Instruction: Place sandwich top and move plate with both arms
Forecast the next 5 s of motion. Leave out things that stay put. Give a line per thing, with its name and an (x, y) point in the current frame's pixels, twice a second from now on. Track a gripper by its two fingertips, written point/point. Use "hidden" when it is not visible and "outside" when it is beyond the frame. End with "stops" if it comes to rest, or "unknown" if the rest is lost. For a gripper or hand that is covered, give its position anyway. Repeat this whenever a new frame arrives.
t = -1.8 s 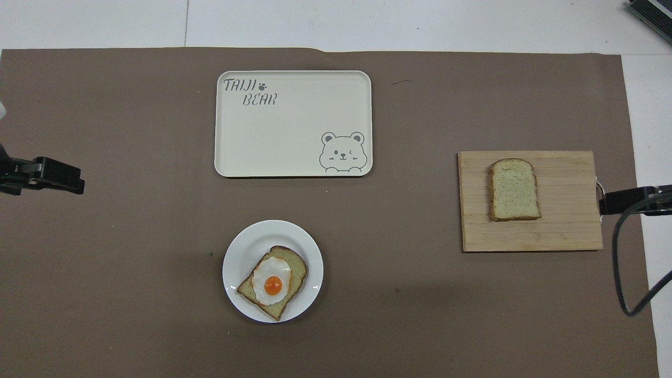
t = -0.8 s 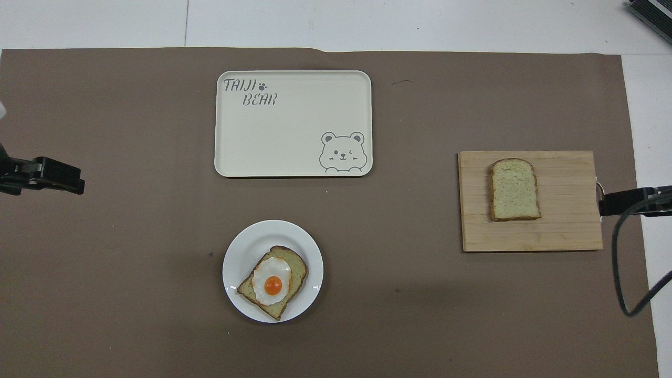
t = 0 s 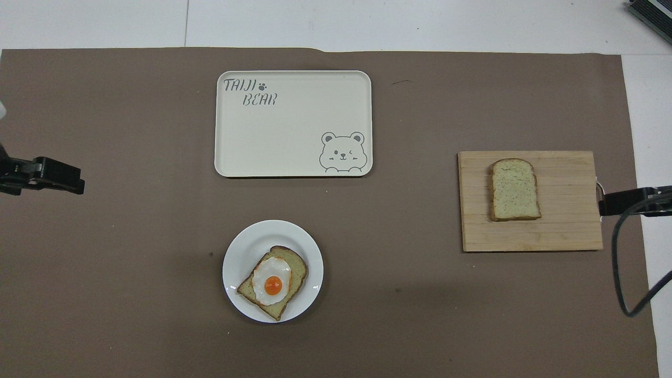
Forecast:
robot's left gripper: (77, 187)/(18, 188) (77, 187)/(18, 188) (77, 187)/(18, 188) (77, 187)/(18, 188) (77, 187)/(18, 188) (77, 187)/(18, 188) (77, 187)/(18, 188) (79, 187)/(20, 188) (88, 188)/(30, 187) (129, 193)/(71, 187) (145, 195)/(90, 189)
robot's right gripper: (669, 206)/(606, 207) (669, 206)/(606, 207) (669, 206)/(606, 207) (668, 206)/(606, 207) (668, 206)/(606, 207) (668, 206)/(606, 208) (646, 194)/(591, 197) (618, 185)/(570, 188) (585, 176)/(545, 178) (565, 179)/(530, 183) (551, 184)/(518, 188)

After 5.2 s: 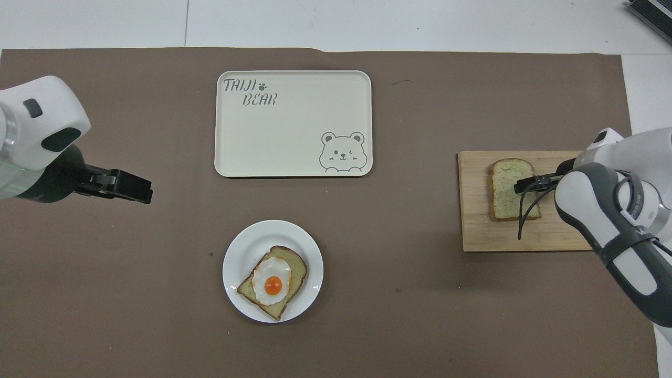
plain bread slice: (514, 190) (519, 188) (519, 188) (519, 187) (514, 188) (499, 192) (422, 211) (372, 227) (324, 243) (272, 265) (264, 277)
robot's left gripper: (149, 196)/(99, 190) (160, 228)/(119, 214) (167, 243)/(133, 225) (172, 244)/(143, 230) (194, 243)/(172, 235) (212, 253)/(196, 246) (220, 263)/(207, 258) (229, 275)/(219, 270) stops
robot's right gripper: (548, 185)/(518, 188) (531, 185)/(524, 185) (529, 184)/(526, 185) (531, 184)/(527, 184) (535, 182)/(531, 182) (495, 189)/(491, 189) (441, 205)/(437, 205) (383, 224)/(379, 224) (318, 249)/(314, 249) (289, 263)/(285, 263) (284, 276)/(280, 276)

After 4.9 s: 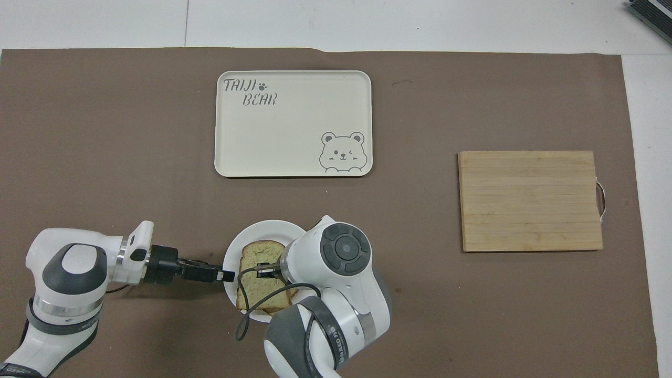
plain bread slice: (265, 276) (261, 285) (261, 285) (261, 285) (261, 285) (258, 287) (256, 289) (256, 286) (256, 267) (252, 230) (251, 188)
round white plate: (273, 271) (273, 271) (273, 271) (273, 271) (273, 271) (275, 272) (276, 272) (275, 269) (275, 249) (273, 214) (270, 174)
bread slice with fried egg: (273, 281) (273, 281) (273, 281) (273, 281) (273, 282) (275, 283) (276, 283) (276, 280) (277, 261) (275, 226) (274, 186)
robot's left gripper: (232, 275)/(223, 270) (232, 275)/(223, 270) (232, 275)/(223, 270) (235, 274)/(229, 271) (234, 274)/(230, 271) (233, 272)/(231, 271) (231, 271)/(230, 271) (231, 270)/(231, 270) (229, 251)/(228, 251) (226, 217)/(226, 217) (221, 176)/(220, 176)
robot's right gripper: (285, 273)/(281, 273) (288, 276)/(280, 276) (314, 259)/(276, 259) (358, 234)/(318, 238) (438, 199)/(395, 200) (507, 176)/(462, 176) (571, 193)/(520, 188) (634, 195)/(580, 189) (658, 196)/(598, 193) (670, 193)/(609, 195) outside/(612, 200)

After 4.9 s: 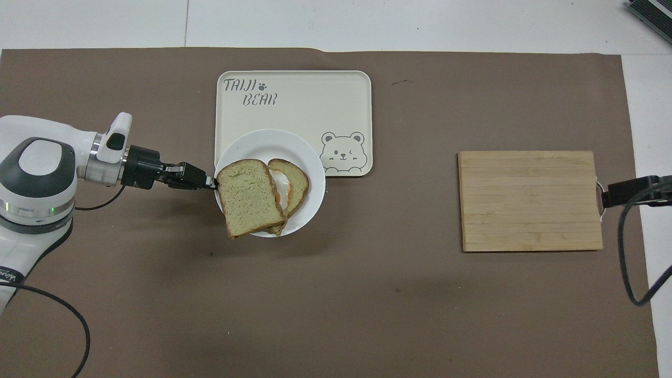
plain bread slice: (250, 197) (253, 164) (262, 148) (271, 136) (277, 141) stops
round white plate: (270, 183) (272, 150) (279, 134) (287, 123) (293, 129) stops
bread slice with fried egg: (273, 194) (276, 162) (283, 145) (290, 133) (295, 140) stops
robot's left gripper: (221, 185)/(221, 186) (225, 152)/(224, 153) (238, 131)/(238, 132) (242, 126)/(242, 127) (253, 133)/(252, 134) (243, 120)/(234, 128) (216, 113)/(199, 123) (175, 108)/(145, 112) (126, 107)/(84, 109) (95, 127)/(46, 131) (85, 163)/(29, 164)

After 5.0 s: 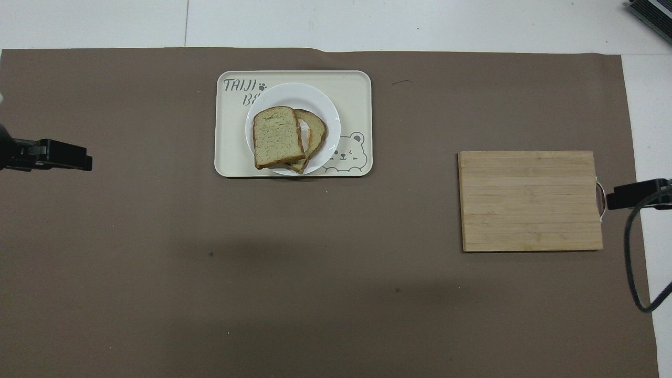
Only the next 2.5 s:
robot's left gripper: (86, 164)/(29, 164) (89, 181)/(31, 181) (101, 185)/(43, 182) (95, 187)/(36, 185) stops

